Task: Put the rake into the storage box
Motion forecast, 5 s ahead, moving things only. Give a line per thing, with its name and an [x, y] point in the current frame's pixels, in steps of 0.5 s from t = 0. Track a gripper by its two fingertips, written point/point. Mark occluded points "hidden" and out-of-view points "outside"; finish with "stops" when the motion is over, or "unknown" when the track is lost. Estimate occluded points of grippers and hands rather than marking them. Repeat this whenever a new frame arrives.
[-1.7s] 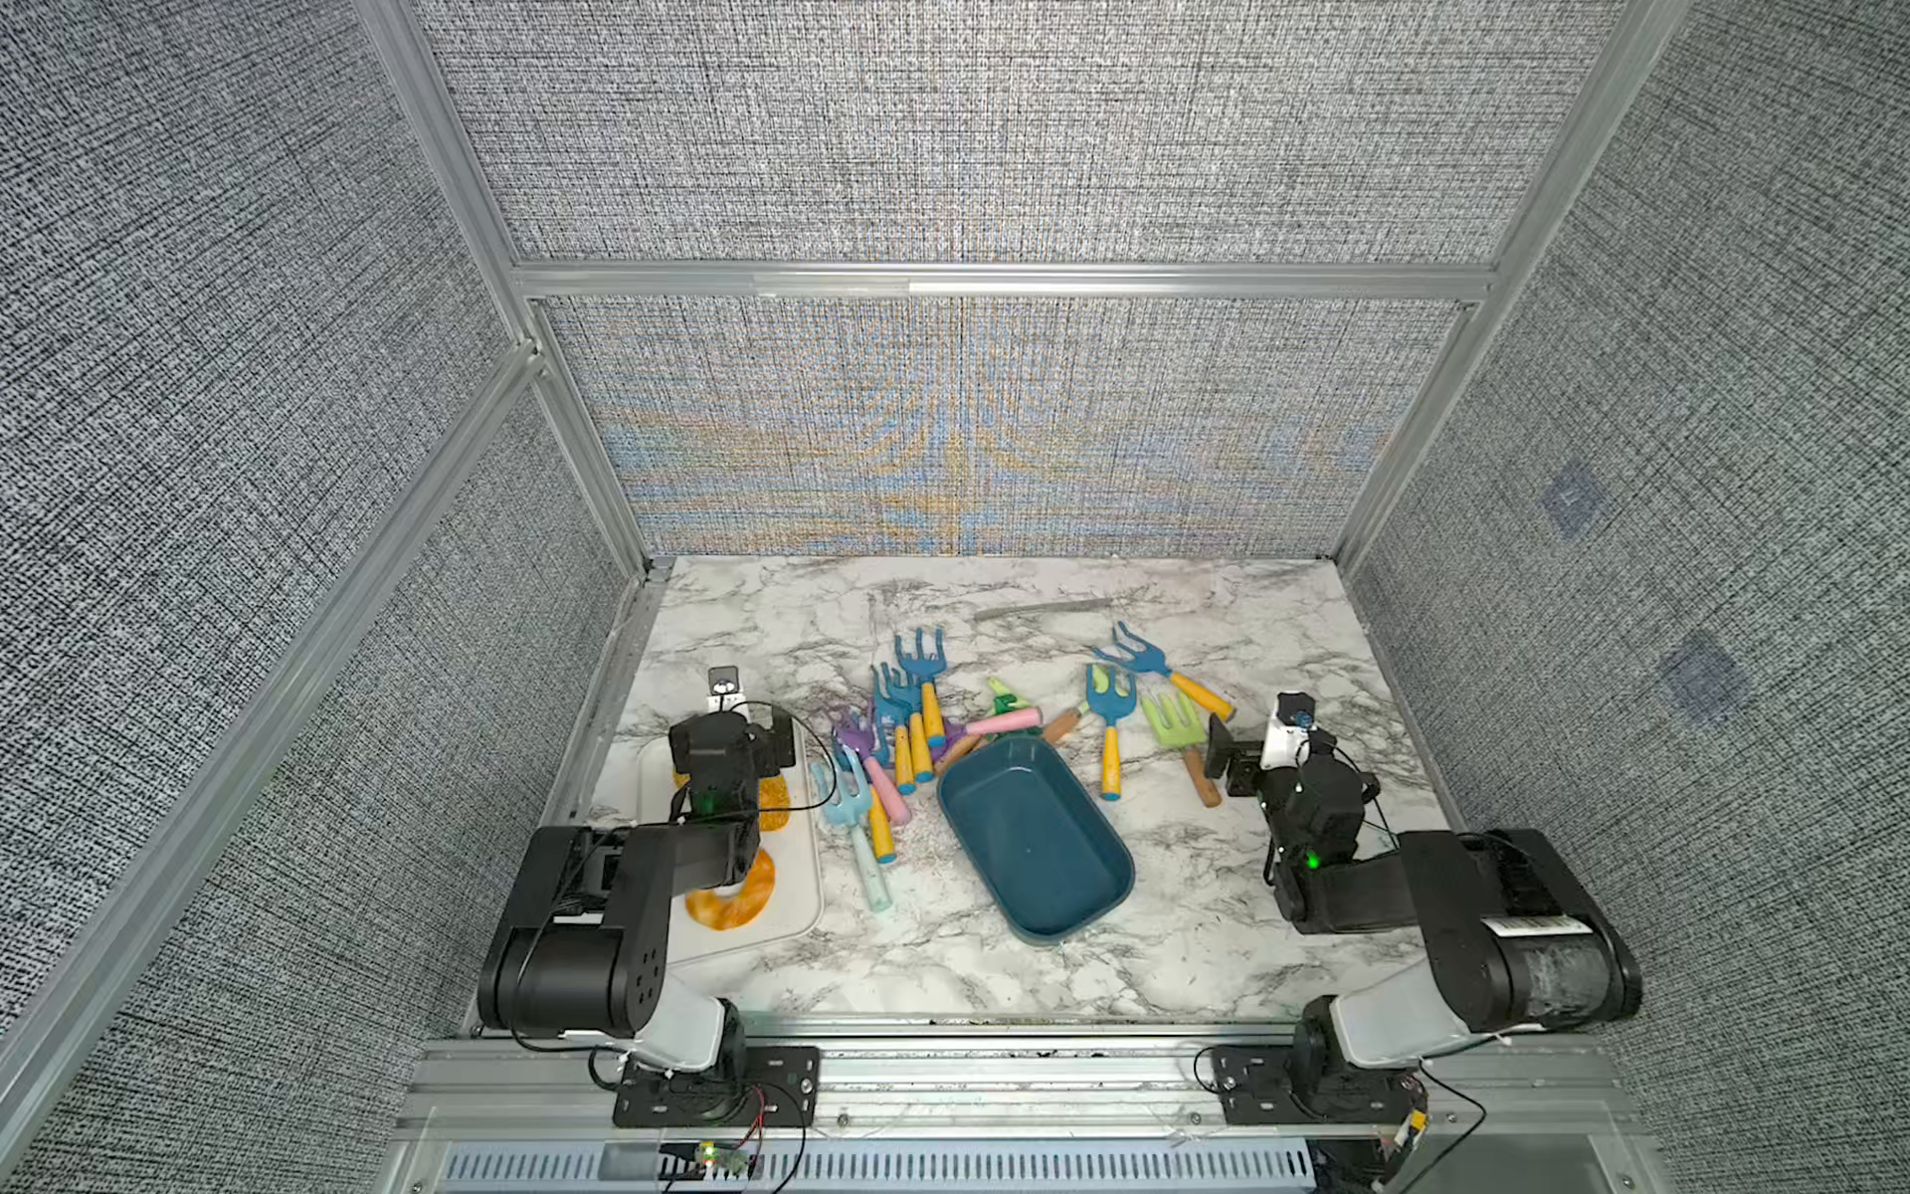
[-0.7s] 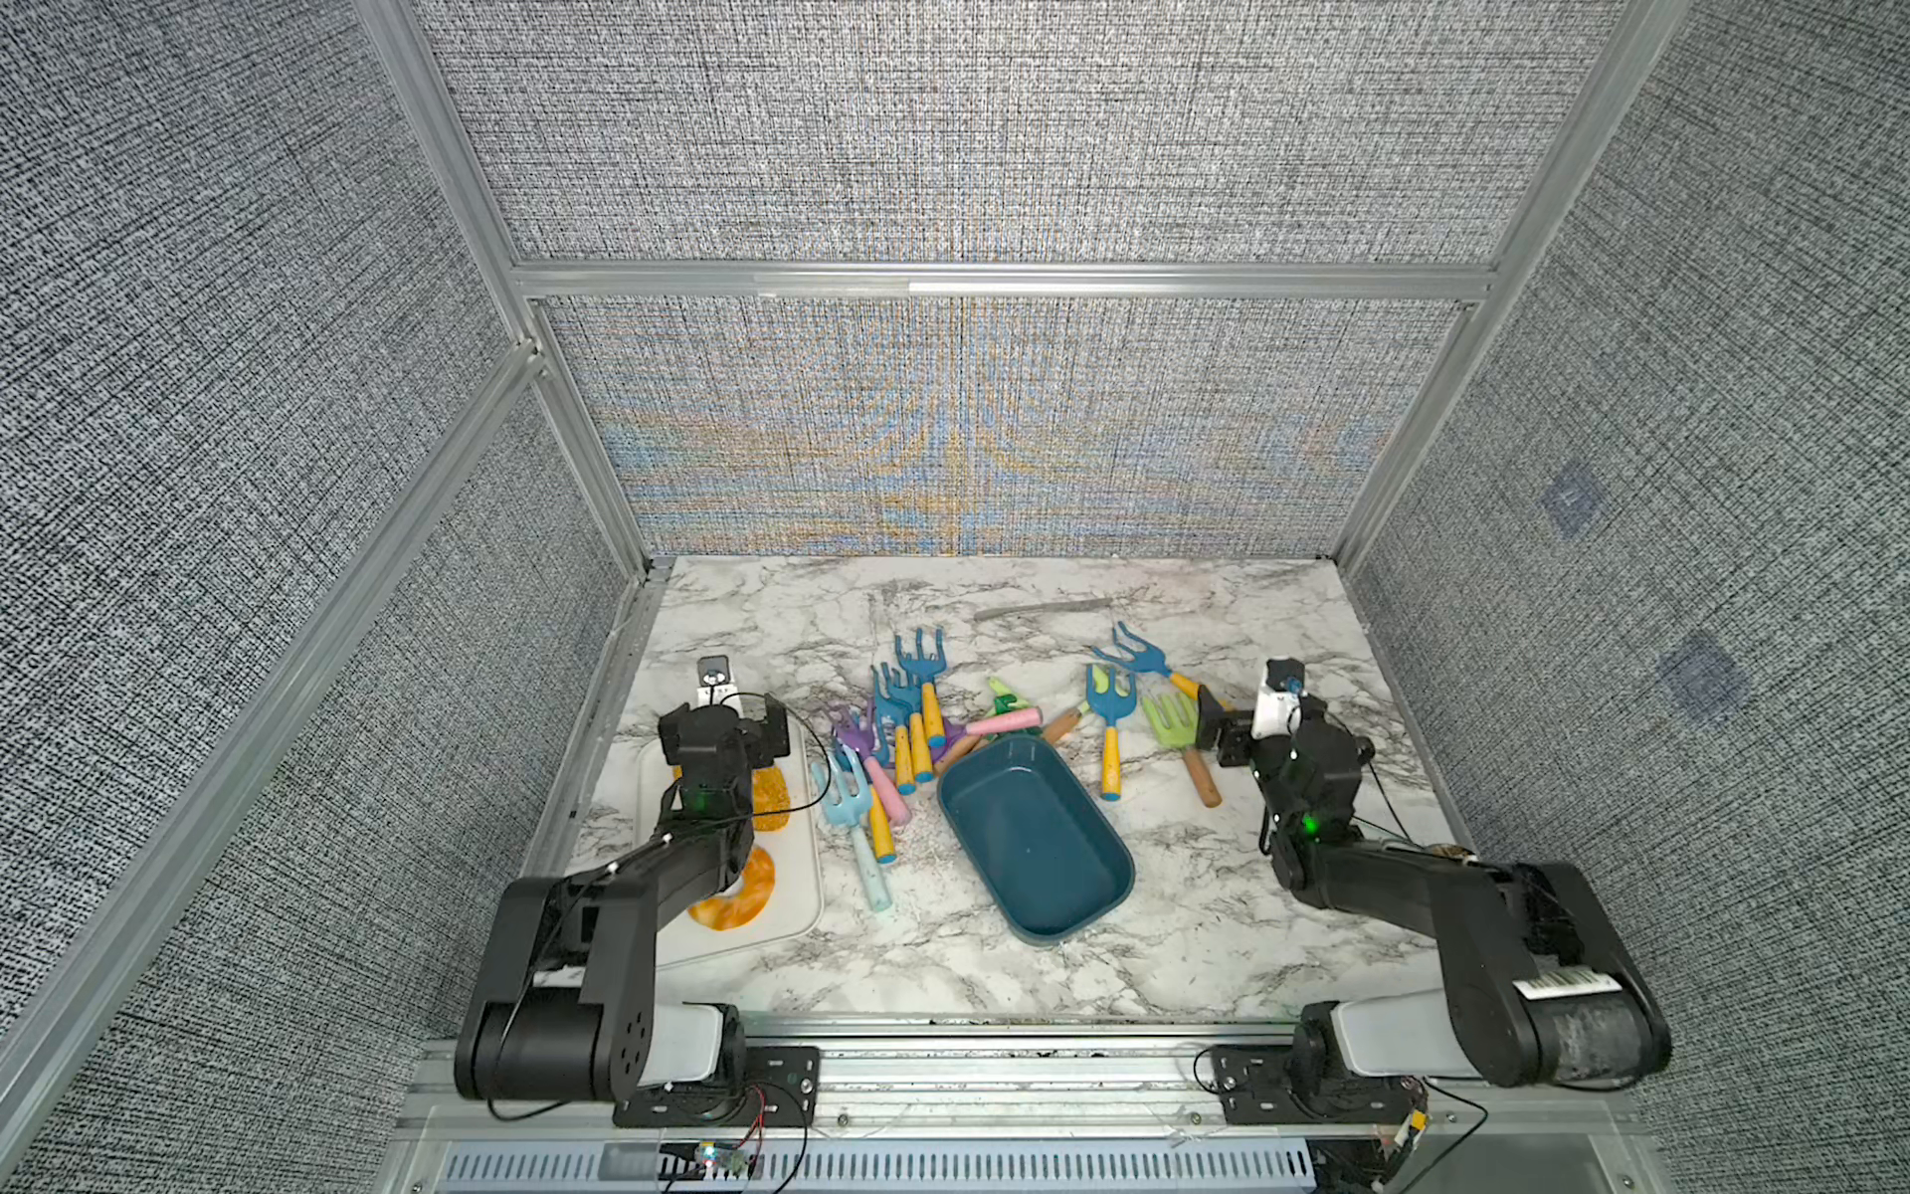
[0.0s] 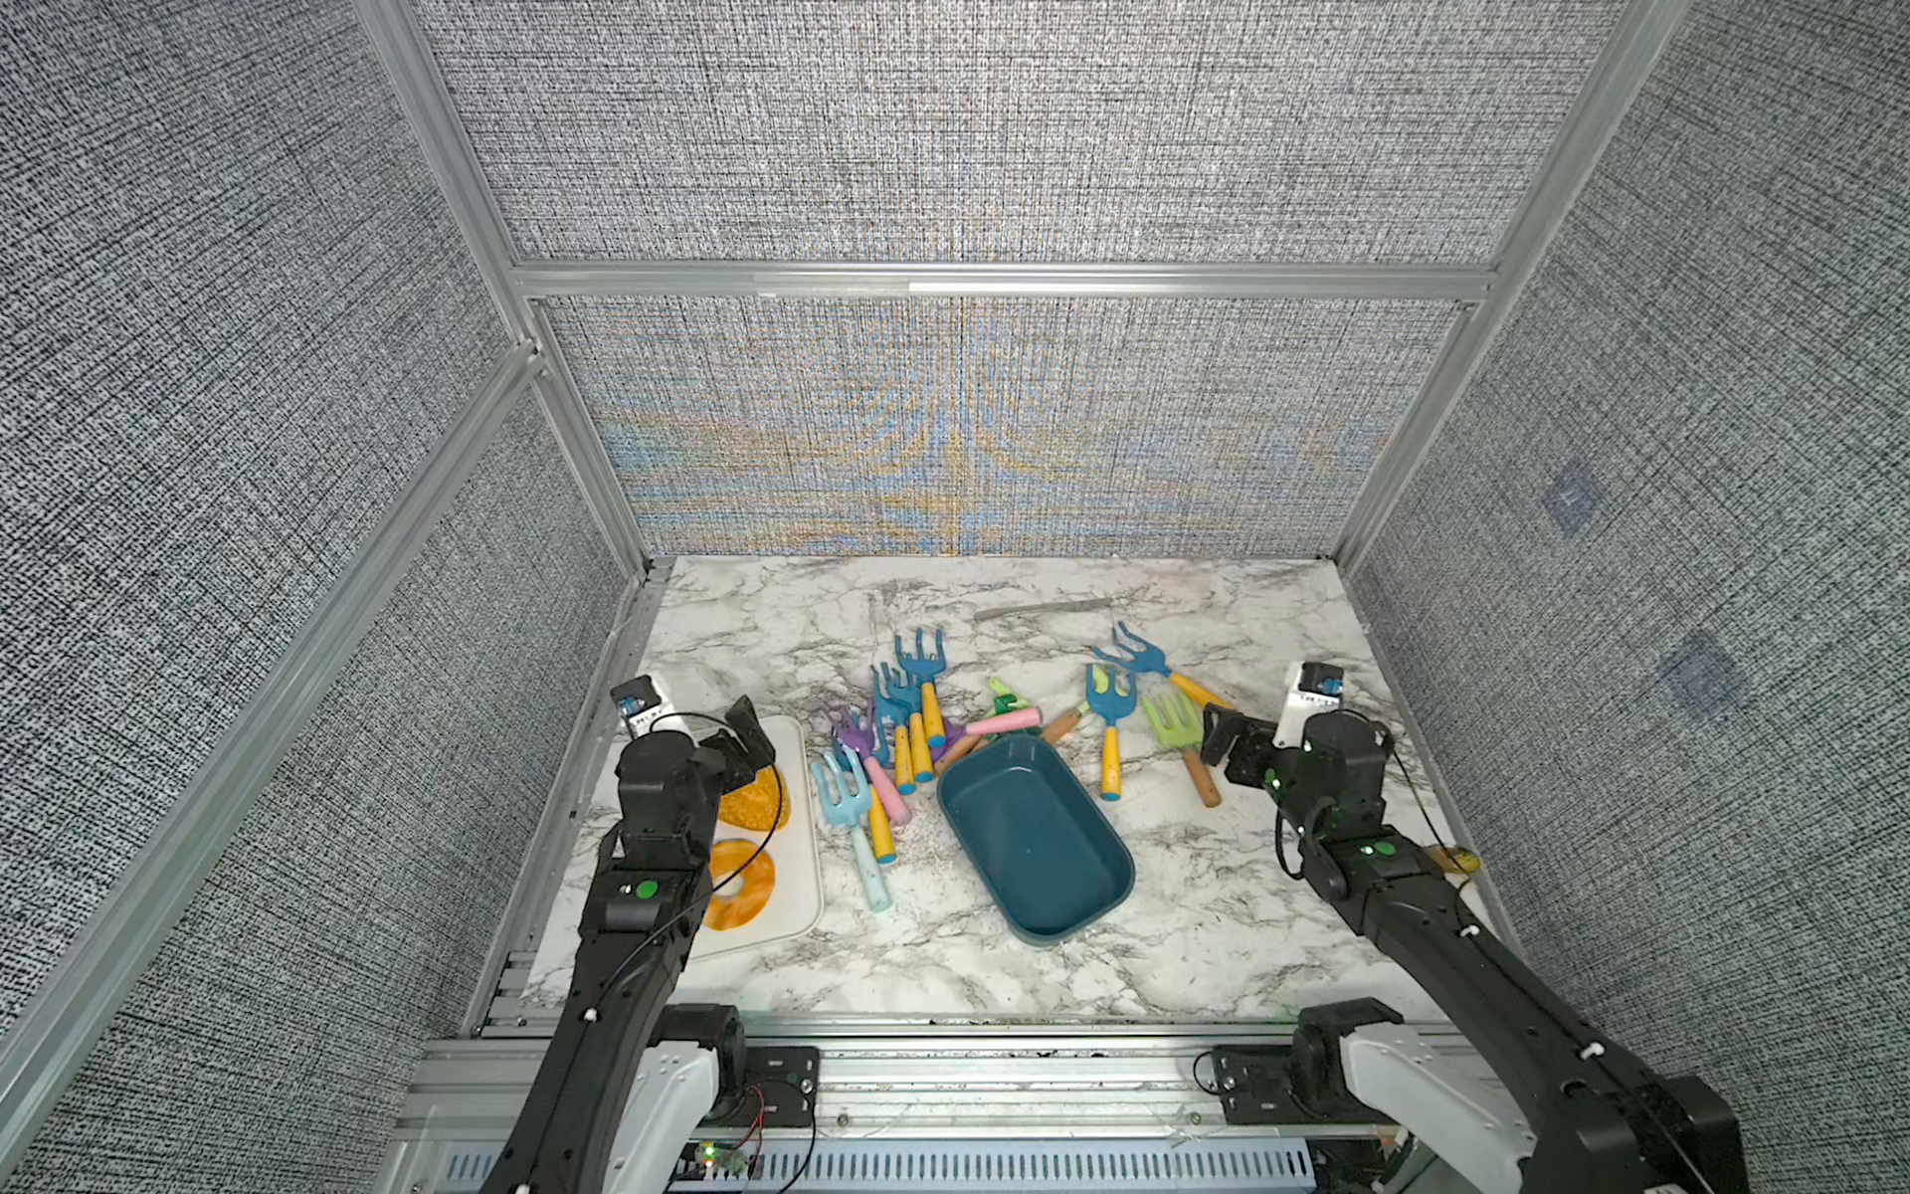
blue claw rake with yellow handle: [1164, 672] [1164, 672] [1164, 670] [1169, 663] [1188, 658] [1140, 690] [1034, 802] [1029, 820] [1031, 829] stops
robot's left gripper: [670, 734]/[746, 701] [703, 814]/[762, 769] [741, 842]/[795, 797] [755, 857]/[809, 811] [772, 854]/[820, 812] [793, 872]/[846, 828] [807, 873]/[862, 831] [821, 863]/[875, 826] [843, 852]/[893, 825] stops
robot's right gripper: [1207, 707]/[1280, 723] [1197, 683]/[1252, 697] [1174, 670]/[1220, 674] [1178, 684]/[1212, 685] [1192, 686]/[1203, 686] [1137, 702]/[1153, 700] [1040, 827]/[1053, 820] [1029, 852]/[1043, 845] [1050, 853]/[1066, 846] [1043, 815]/[1096, 799] [1065, 804]/[1123, 794]

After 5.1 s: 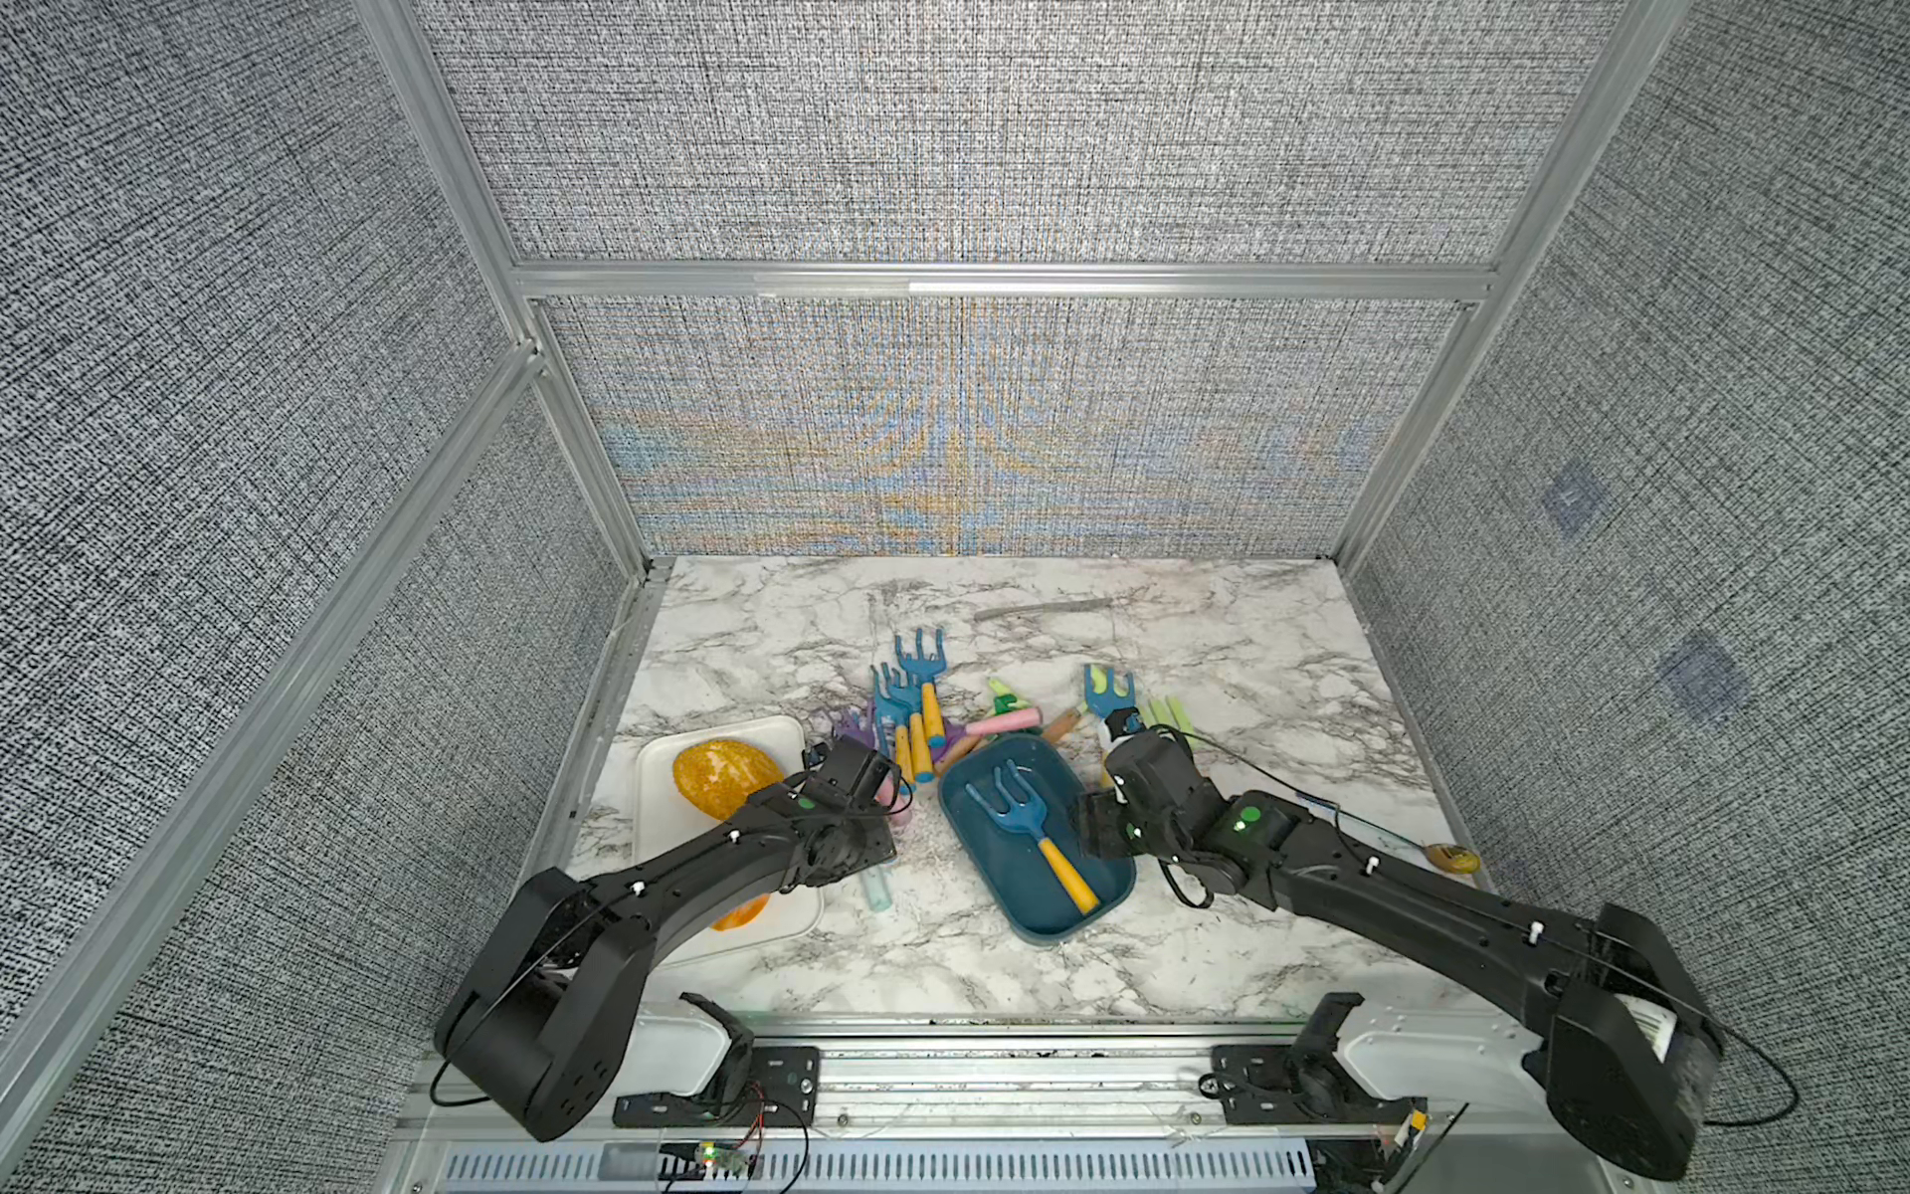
light blue hand fork: [859, 824] [859, 816] [857, 816] [892, 831] [981, 835] [1016, 840] [1010, 840] [1006, 832] [1011, 832] [1015, 841] [999, 854]
robot's left gripper: [843, 857]/[882, 841] [876, 825]/[892, 818] [852, 841]/[869, 834] [878, 849]/[896, 843] [982, 860]/[1001, 857] [1019, 861]/[1038, 858] [1013, 860]/[1031, 854] [1008, 850]/[1025, 843] [999, 853]/[1035, 840] [967, 841]/[1008, 828] [907, 840]/[952, 828]
robot's right gripper: [1070, 811]/[1128, 801] [1080, 810]/[1137, 802] [1081, 808]/[1137, 800] [1076, 803]/[1149, 797] [1115, 796]/[1186, 803] [1116, 803]/[1184, 811] [1109, 809]/[1175, 814] [1103, 813]/[1168, 817] [1082, 816]/[1144, 815] [1042, 843]/[1094, 832] [1038, 895]/[1077, 882]

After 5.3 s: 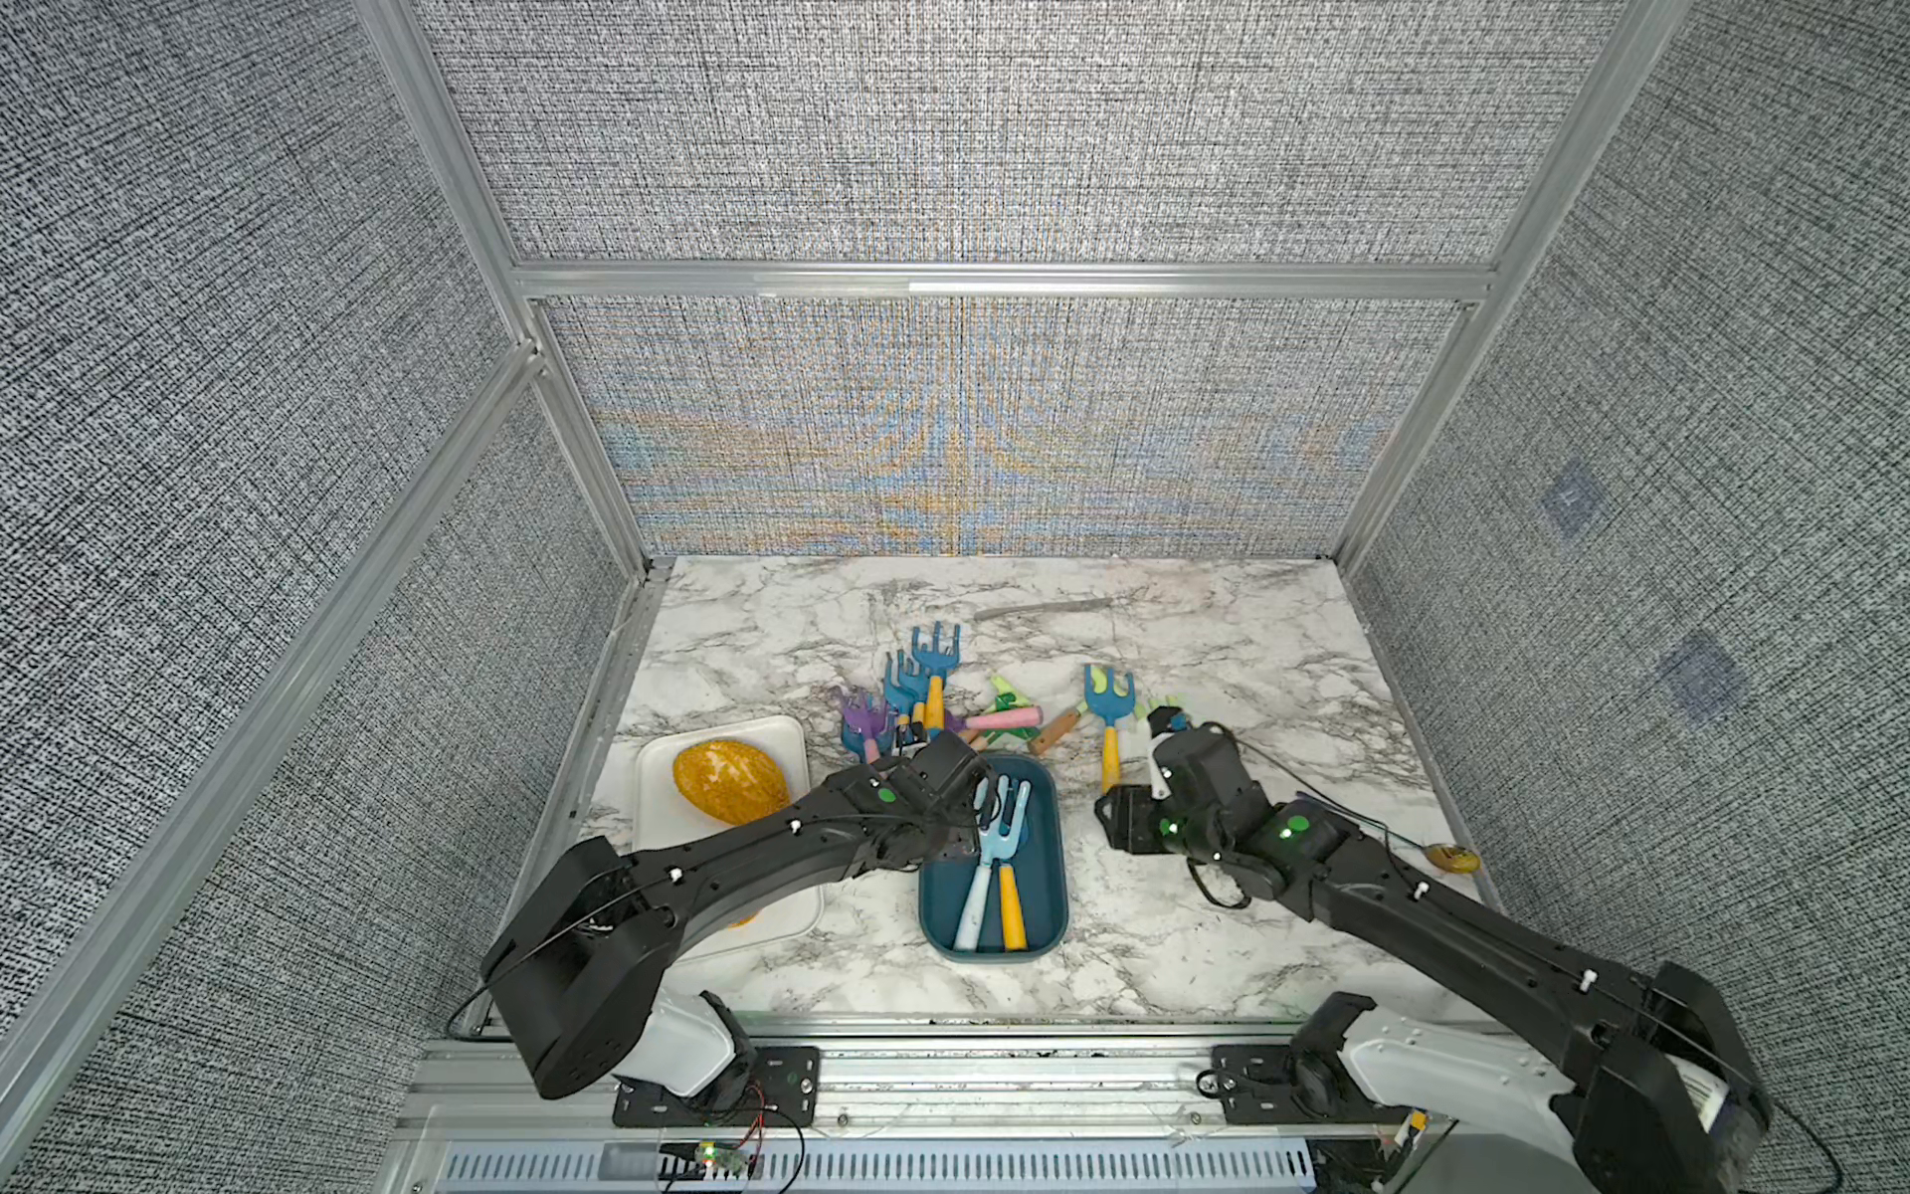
blue claw rake with yellow handle: [1006, 866] [1027, 866] [1044, 866] stops
light blue hand fork: [988, 860] [1015, 860] stops
green fork with wooden handle: [1176, 749] [1176, 749] [1176, 749] [1181, 753] [1149, 782] [1082, 832] [1064, 856] stops
teal storage box: [994, 857] [1023, 857] [1043, 857] stops
robot's left gripper: [920, 839]/[969, 830] [960, 852]/[1013, 847] [942, 840]/[1017, 833] [865, 828]/[944, 816] [827, 832]/[907, 815] [815, 840]/[894, 820] [814, 839]/[890, 819] [832, 816]/[888, 802] [854, 791]/[893, 782] [863, 783]/[890, 778] [861, 783]/[877, 779]
robot's right gripper: [1097, 807]/[1143, 807] [1161, 748]/[1209, 754] [1171, 771]/[1210, 774] [1187, 772]/[1201, 773] [1127, 781]/[1143, 780] [1066, 847]/[1081, 844] [1060, 858]/[1093, 854] [1054, 831]/[1119, 823] [1064, 839]/[1135, 830] stops

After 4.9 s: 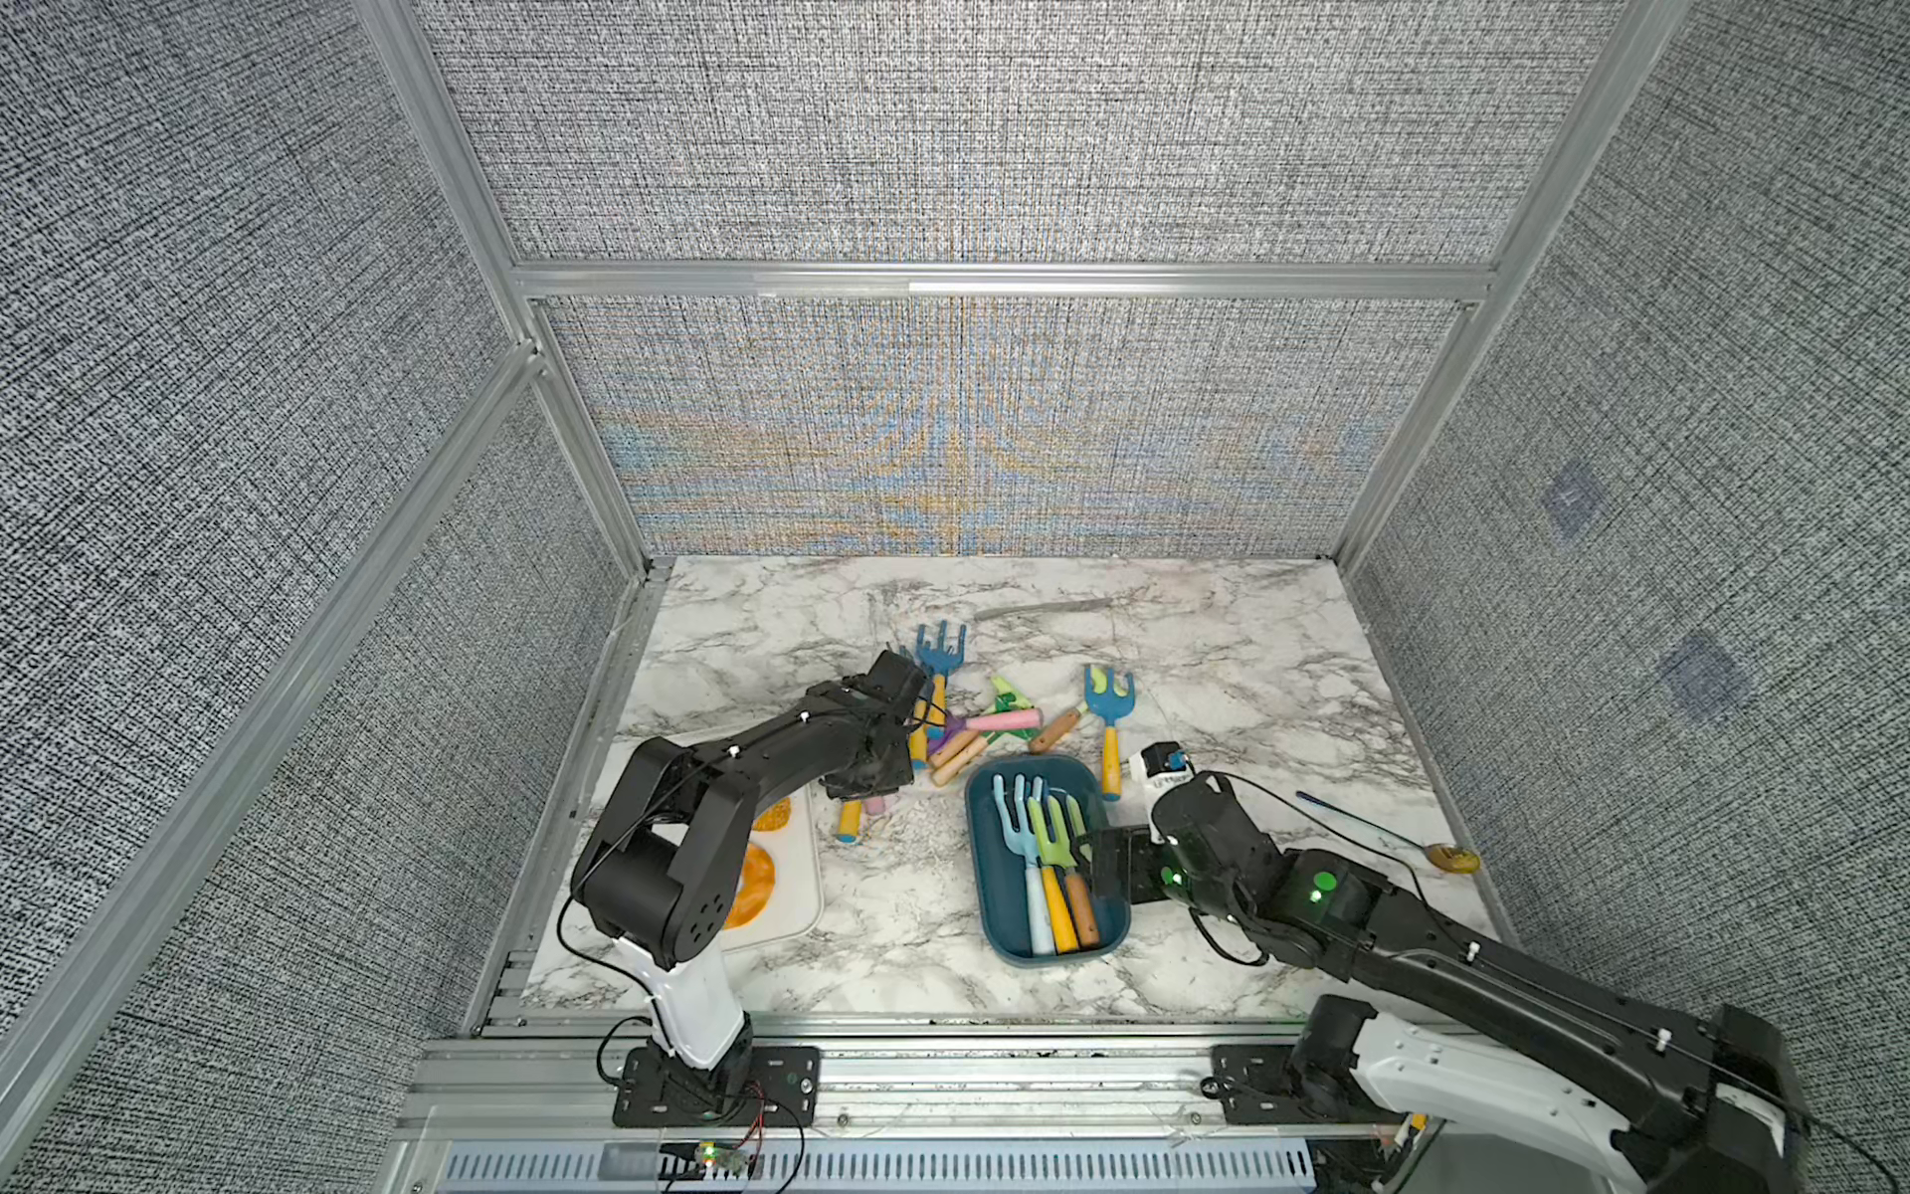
purple fork with pink handle: [874, 752] [874, 758] [933, 786] [1012, 830] [1020, 852] stops
blue rake with yellow handle: [856, 773] [856, 773] [859, 768] [859, 767] [859, 767] [859, 767] [859, 767] [859, 767] [859, 770] [865, 780] [930, 810]
robot's left gripper: [865, 784]/[880, 781] [861, 789]/[879, 786] [920, 853]/[939, 850] [999, 888]/[1019, 887] [1008, 903]/[1028, 902] [979, 881]/[1042, 875] [853, 804]/[932, 791] [838, 785]/[883, 780] [848, 792]/[872, 791] [843, 796]/[859, 794] [917, 831]/[935, 829]
robot's right gripper: [1072, 845]/[1143, 838] [1072, 844]/[1142, 838] [1088, 824]/[1160, 825] [1106, 816]/[1179, 823] [1111, 823]/[1184, 829] [1111, 825]/[1183, 831] [1121, 818]/[1194, 827] [1127, 813]/[1199, 823] [1133, 817]/[1205, 828] stops

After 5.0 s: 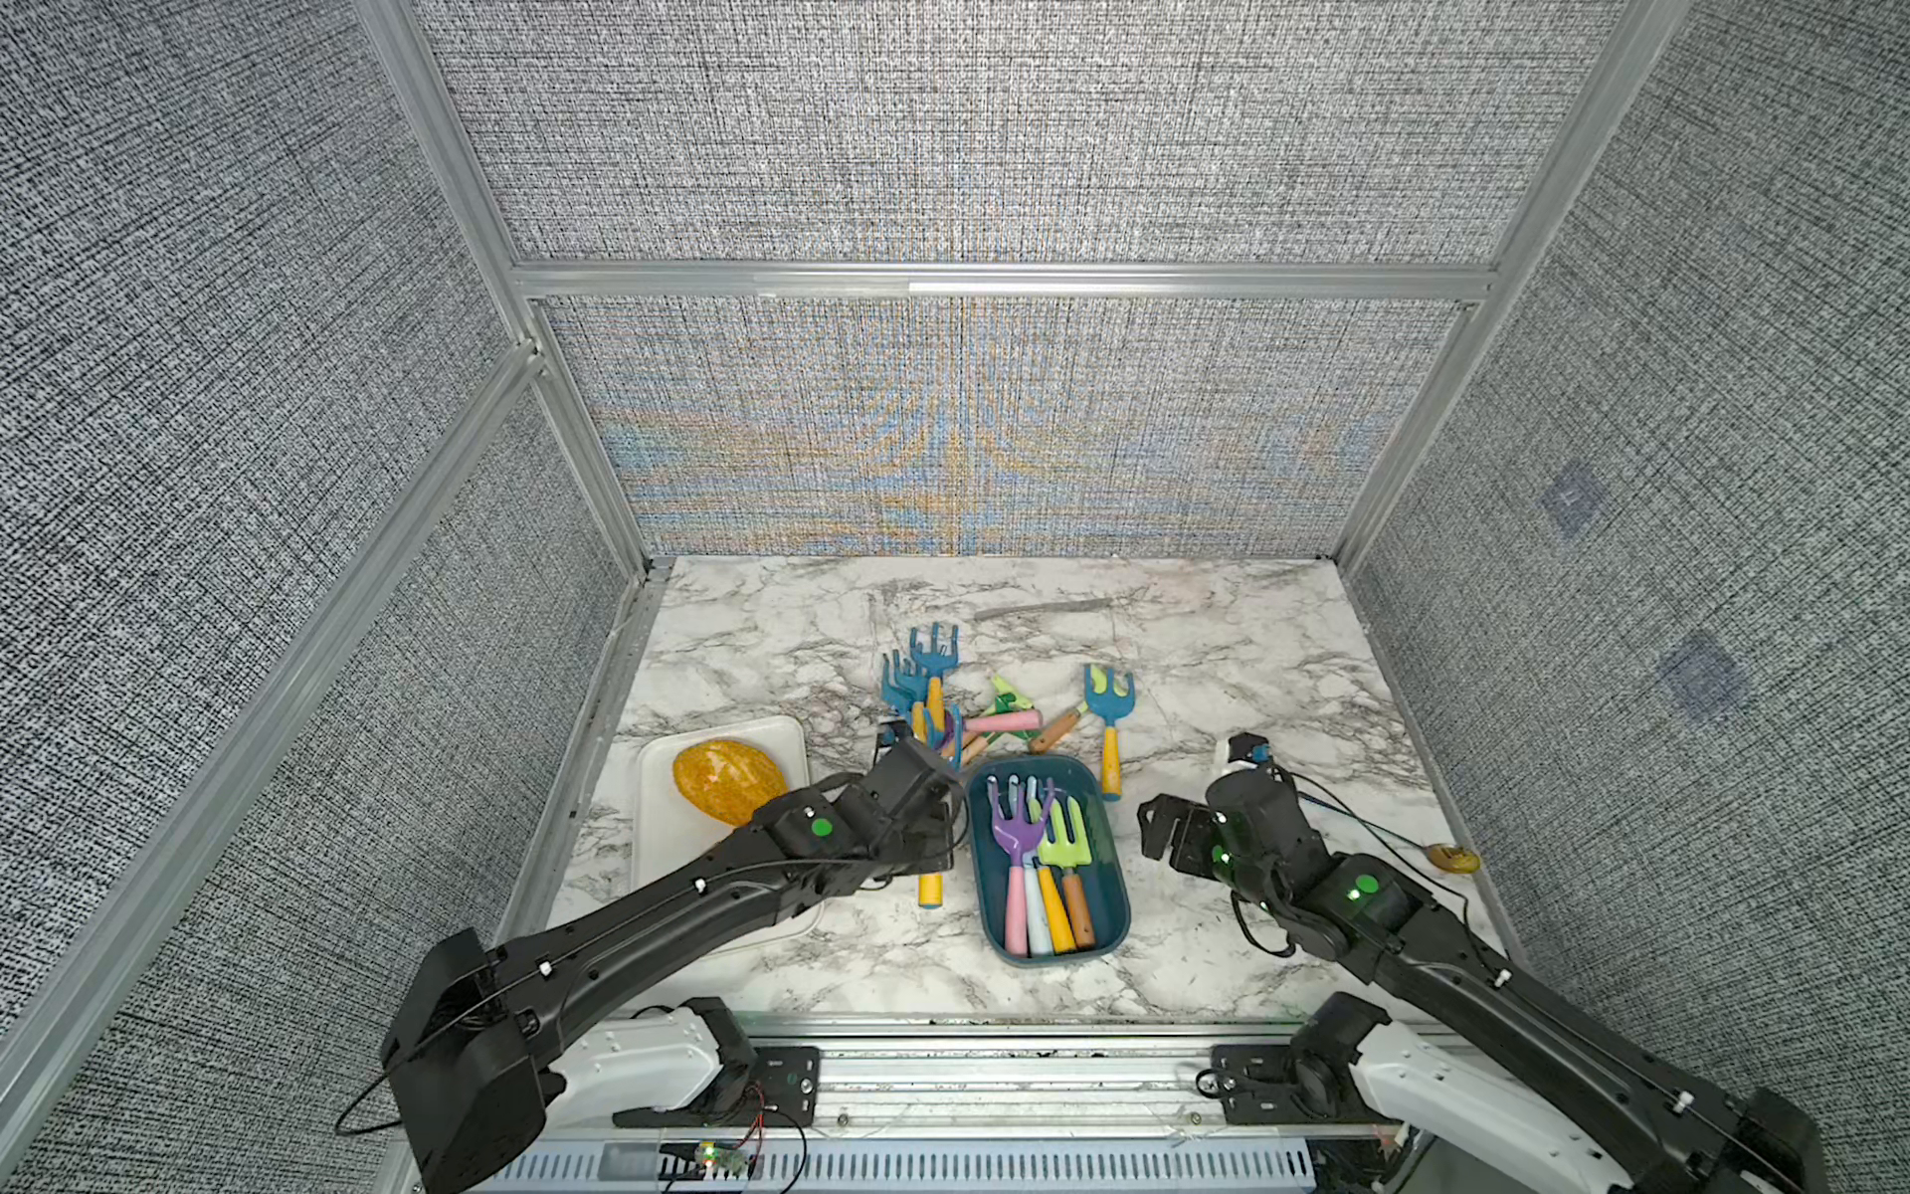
blue rake with yellow handle: [934, 812] [1026, 841] [1052, 853] stops
blue rake with yellow handle: [1110, 728] [1110, 728] [1110, 728] [1110, 728] [1110, 728] [1110, 728] [1108, 728] [1101, 748] [1084, 797] [1071, 839] [1071, 857]
robot's left gripper: [925, 836]/[943, 834] [1020, 875]/[1038, 875] [1054, 883]/[1072, 883] [1061, 877]/[1079, 877] [1019, 866]/[1079, 865] [900, 842]/[981, 834] [864, 863]/[941, 850] [864, 872]/[939, 856] [868, 875]/[938, 856] [854, 886]/[920, 861] [839, 900]/[904, 870]
robot's right gripper: [1142, 809]/[1215, 828] [1165, 802]/[1240, 830] [1170, 806]/[1244, 835] [1168, 808]/[1241, 837] [1147, 784]/[1214, 800] [1113, 739]/[1158, 745] [1091, 737]/[1125, 738] [1118, 746]/[1134, 746] [1111, 756]/[1127, 755] [1061, 862]/[1075, 859] [1060, 874]/[1081, 872]

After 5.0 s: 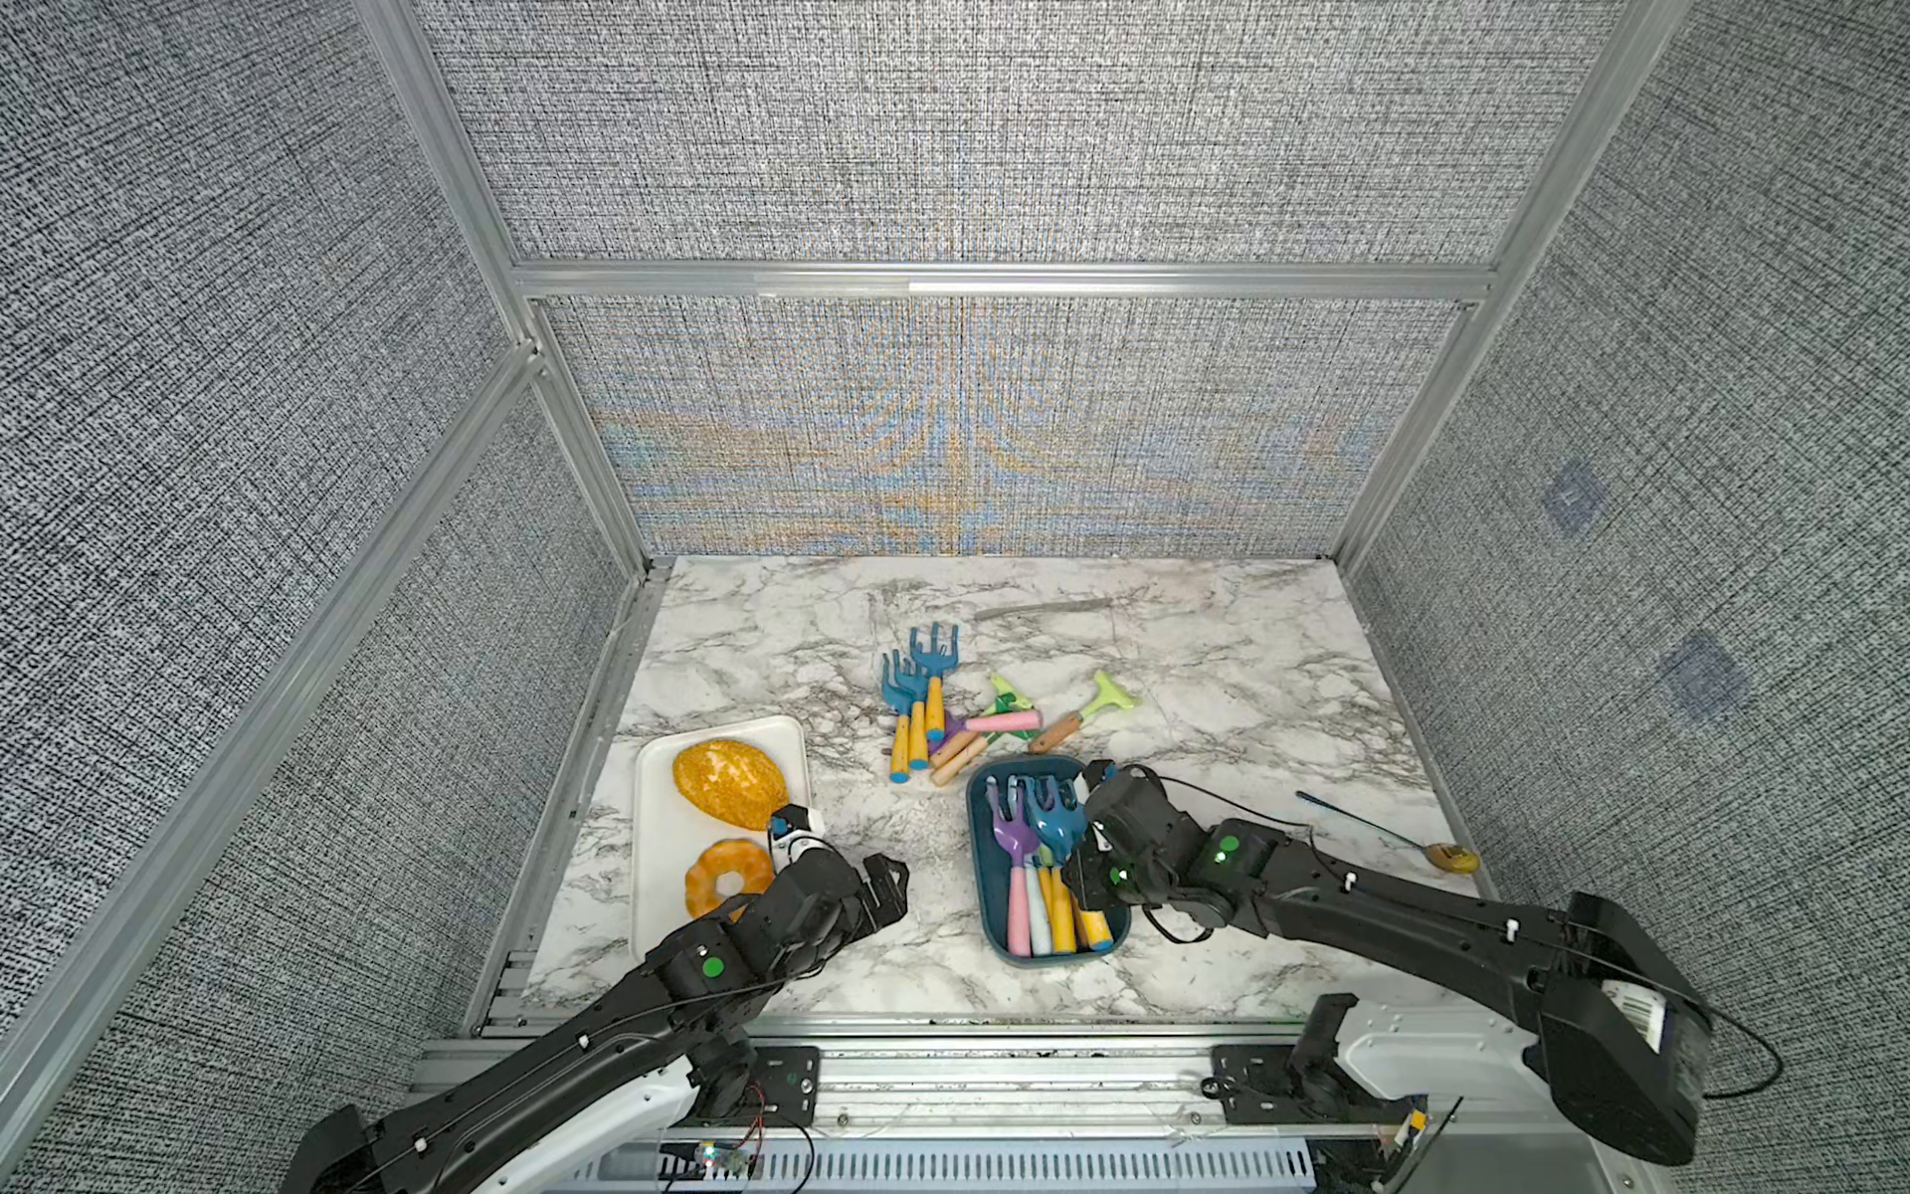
green rake with wooden handle: [1083, 710] [1083, 710] [1083, 710] [1083, 710] [1083, 710] [1104, 713] [1152, 743] [1120, 788] [1092, 824] [1074, 842] [1056, 860]
robot's left gripper: [840, 900]/[904, 870] [849, 892]/[919, 866] [876, 845]/[948, 825] [870, 844]/[942, 823] [885, 848]/[954, 828] [888, 844]/[957, 823] [879, 848]/[948, 826] [864, 855]/[933, 832] stops
robot's right gripper: [1063, 875]/[1080, 873] [1061, 834]/[1103, 830] [1099, 705]/[1171, 716] [1076, 680]/[1139, 699] [1082, 701]/[1122, 721] [1116, 700]/[1131, 708] [1156, 718]/[1165, 722] [1129, 721]/[1140, 722] [1066, 812]/[1076, 812] [1043, 837]/[1053, 838] [1024, 823]/[1044, 824]

